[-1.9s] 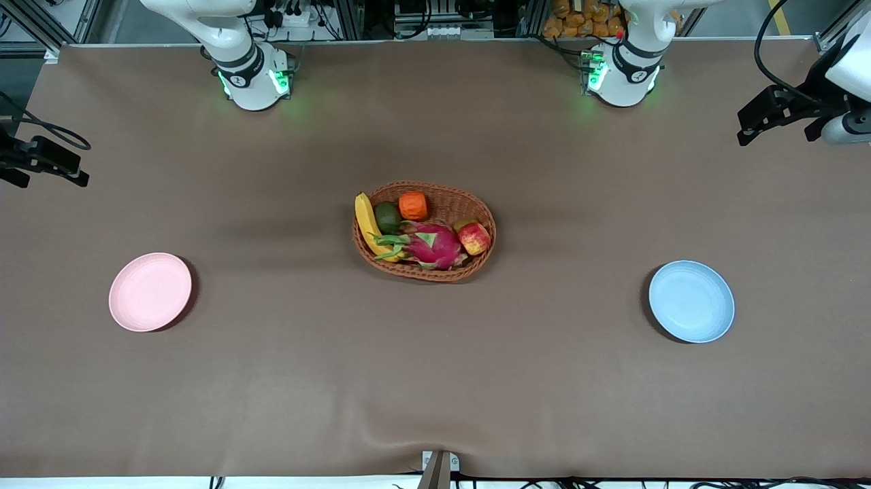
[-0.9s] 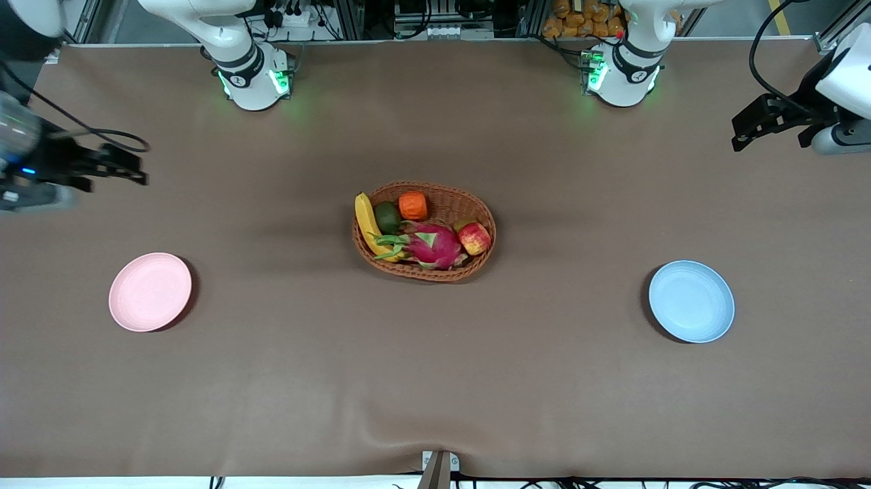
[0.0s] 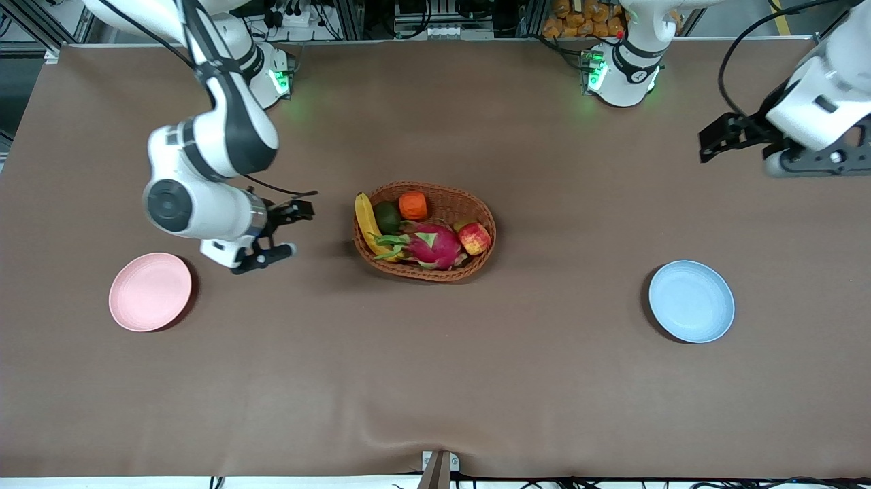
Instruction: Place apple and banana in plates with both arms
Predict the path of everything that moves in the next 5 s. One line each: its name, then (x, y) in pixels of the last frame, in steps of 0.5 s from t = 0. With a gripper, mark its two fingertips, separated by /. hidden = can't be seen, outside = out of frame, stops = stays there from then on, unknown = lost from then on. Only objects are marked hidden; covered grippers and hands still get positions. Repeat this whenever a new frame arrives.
yellow banana: (372, 231) (372, 231) (372, 231) (372, 231) (372, 232) (371, 237) (356, 253) (290, 275) (215, 289) (177, 285) (140, 280)
red apple: (474, 239) (474, 239) (474, 239) (473, 239) (472, 239) hidden hidden hidden hidden hidden (561, 254)
robot's left gripper: (702, 159)/(759, 158) (596, 203)/(644, 199) (510, 229)/(550, 216) (482, 242)/(517, 223) (466, 250)/(498, 229) (459, 245)/(490, 226) (458, 244)/(490, 226) (462, 245)/(488, 229) (464, 251)/(486, 237) (498, 284)/(520, 265) (531, 266)/(557, 252)
robot's right gripper: (274, 229)/(310, 216) (321, 223)/(356, 213) (337, 223)/(371, 212) (348, 219)/(375, 213) (357, 217)/(371, 215) (354, 216)/(370, 215) (340, 225)/(356, 224) (277, 249)/(293, 252) (194, 264)/(209, 271) (123, 259)/(137, 267) (112, 247)/(126, 255)

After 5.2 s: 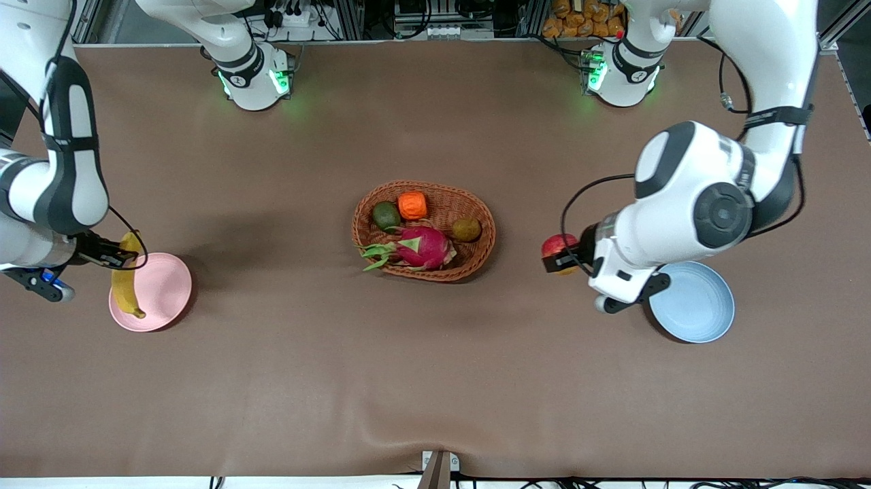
red apple: (561, 254) (608, 259) (645, 266) (658, 274) (683, 286) (694, 294) (690, 301) (689, 313) (688, 321) stops
robot's left gripper: (548, 263)/(575, 251) (590, 262)/(618, 255) (632, 270)/(660, 267) (633, 279)/(660, 277) (670, 288)/(693, 290) (684, 295)/(705, 301) (680, 302)/(701, 307) (695, 301)/(726, 311) (731, 261)/(775, 271) (727, 244)/(778, 249) (712, 226)/(769, 234)
robot's right gripper: (119, 248)/(132, 256) (126, 257)/(139, 265) (127, 263)/(140, 271) (125, 265)/(140, 274) (116, 261)/(148, 279) (107, 263)/(141, 279) (73, 265)/(113, 276) (33, 248)/(80, 251) (22, 230)/(72, 231) (38, 197)/(88, 199) (28, 183)/(82, 186)

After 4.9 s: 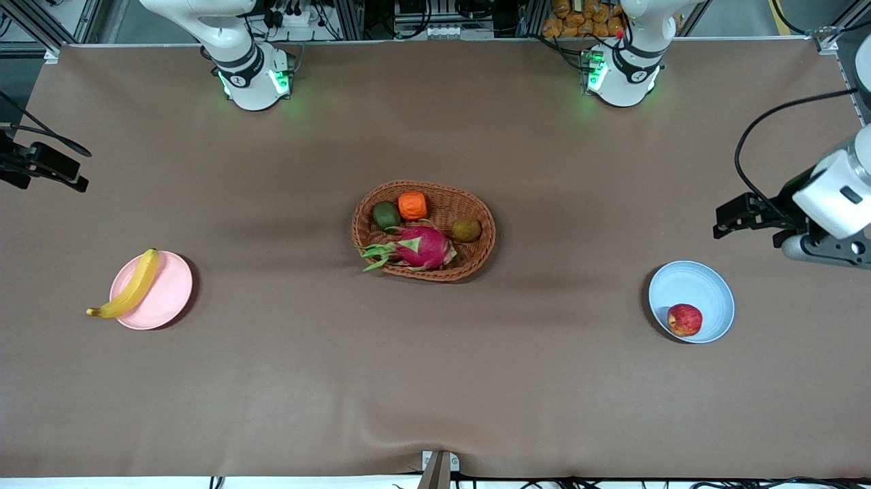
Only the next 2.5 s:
robot's left gripper: (717, 234)/(772, 241) (713, 197)/(773, 203) (717, 170)/(776, 172) (735, 153)/(794, 152) (745, 153)/(804, 151) (742, 148)/(801, 146)
robot's right gripper: (30, 184)/(84, 187) (20, 171)/(74, 174) (17, 160)/(73, 162) stops

